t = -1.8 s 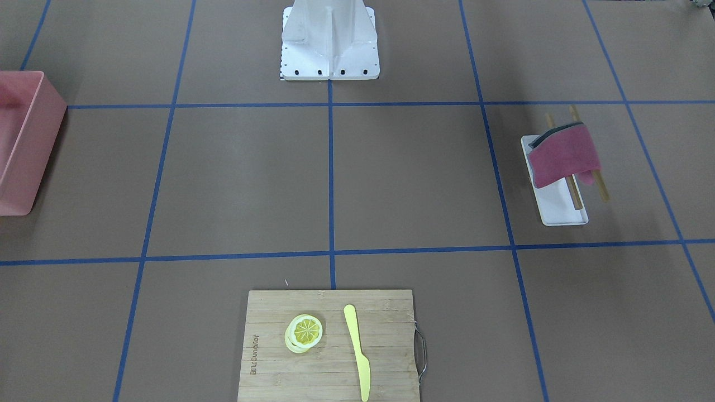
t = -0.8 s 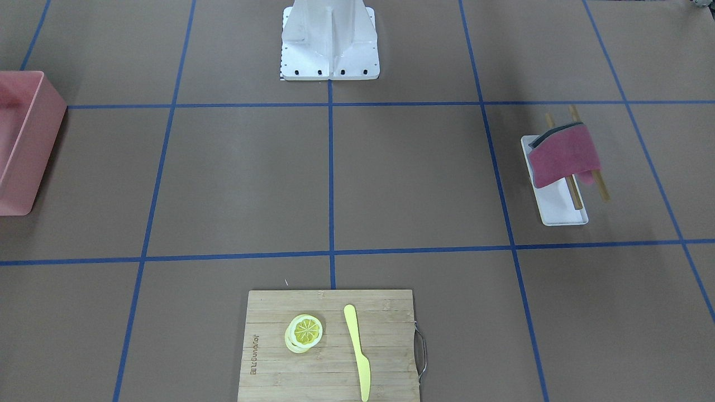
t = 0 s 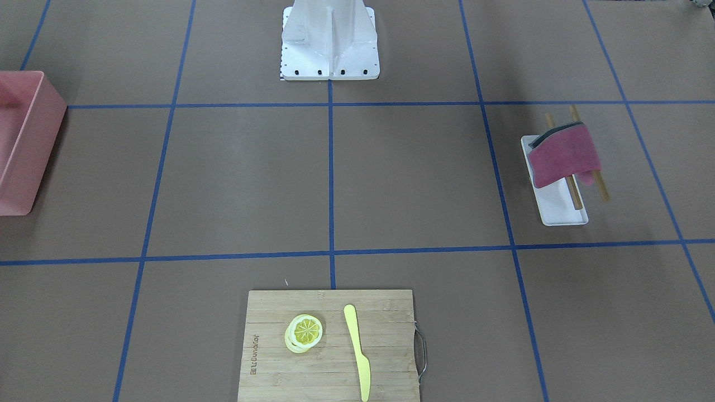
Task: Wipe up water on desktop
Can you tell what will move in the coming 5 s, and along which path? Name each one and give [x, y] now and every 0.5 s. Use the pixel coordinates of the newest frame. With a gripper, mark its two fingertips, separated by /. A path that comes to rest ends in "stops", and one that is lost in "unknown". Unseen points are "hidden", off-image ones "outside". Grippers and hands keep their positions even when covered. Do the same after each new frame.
pink cloth: [563, 154] [563, 154] [563, 154] [563, 154] [563, 154] [563, 154] [563, 154] [559, 153] [541, 147] [506, 145] [420, 153]
robot's left gripper: outside outside outside/[702, 127] [680, 143]/[644, 132] [642, 144]/[609, 138] [615, 148]/[583, 143] [603, 148]/[584, 145] [590, 144]/[590, 144] [578, 126]/[577, 126] [540, 125]/[540, 125] [432, 133]/[432, 133]
robot's right gripper: outside outside outside outside outside outside outside outside outside outside [80, 162]/[42, 186]

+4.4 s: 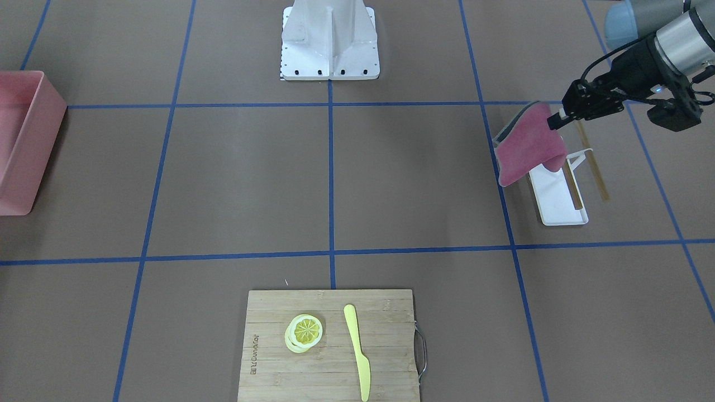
pink cloth: [528, 143] [442, 151] [358, 159] [341, 158] [323, 158] [305, 157] [298, 147] [295, 138] [298, 135] [302, 132] [279, 137]
robot's left gripper: [555, 126]/[555, 126] [461, 128]/[461, 128] [366, 140]/[366, 140] [320, 148]/[320, 148] [312, 145]/[312, 145] [301, 137]/[301, 137] [298, 129]/[298, 129] [292, 119]/[292, 119] [290, 117]/[290, 117] [290, 114]/[289, 114] [311, 108]/[289, 107]
robot's right gripper: outside [53, 160]/[14, 183] [156, 143]/[119, 171] [244, 111]/[209, 144] [290, 98]/[256, 128] [306, 97]/[271, 124] [308, 101]/[271, 125] [309, 108]/[271, 131] [312, 113]/[286, 130] [303, 121]/[301, 123] [292, 122]/[289, 123]

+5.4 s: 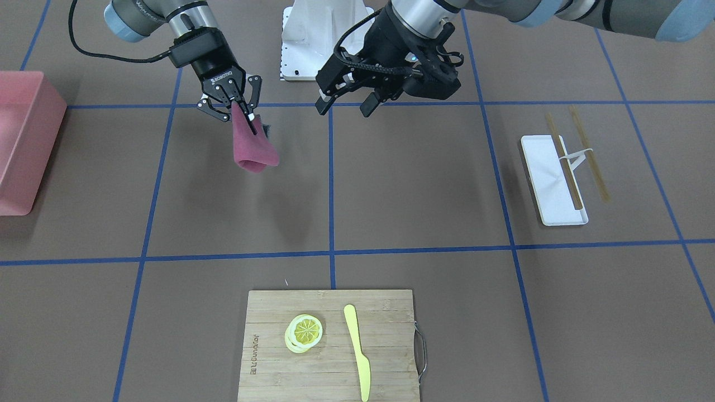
pink cloth: [252, 142] [227, 150] [219, 154] [213, 159] [206, 164] [217, 164] [233, 161] [216, 162] [194, 168] [173, 174] [166, 175]
robot's left gripper: [359, 114]/[319, 111] [421, 141]/[382, 140] [467, 152]/[428, 150] [501, 162]/[463, 160] [541, 170]/[503, 168] [598, 176]/[559, 172] [635, 175]/[595, 170] [662, 173]/[622, 167] [671, 170]/[632, 164] stops
robot's right gripper: [254, 135]/[252, 136] [225, 145]/[223, 145] [254, 143]/[251, 144] [278, 144]/[276, 144] [220, 157]/[218, 157] [162, 157]/[160, 157] [224, 150]/[222, 150] [229, 157]/[227, 157] [152, 158]/[150, 158] [164, 164]/[161, 164] [245, 170]/[243, 171]

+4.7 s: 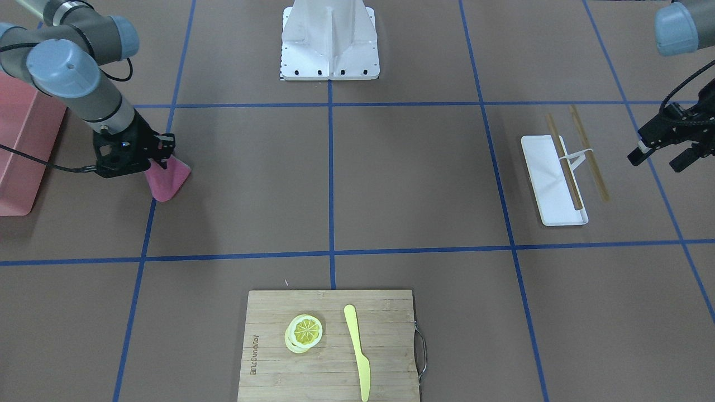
pink cloth: [166, 176] [166, 175] [166, 173] [124, 165] [66, 154] [37, 148] hidden hidden hidden [2, 141] [2, 141]
robot's left gripper: [673, 169]/[634, 163] [674, 170]/[634, 164] [683, 169]/[643, 162] [691, 167]/[650, 160] [695, 163]/[656, 157] [697, 160]/[658, 153] [697, 159]/[658, 152] [697, 157]/[658, 150] [701, 154]/[661, 147] outside/[705, 136] outside
robot's right gripper: [194, 167]/[192, 168] [247, 172]/[245, 172] [182, 172]/[179, 172] [136, 158]/[134, 159] [84, 149]/[82, 149] outside outside outside outside outside outside

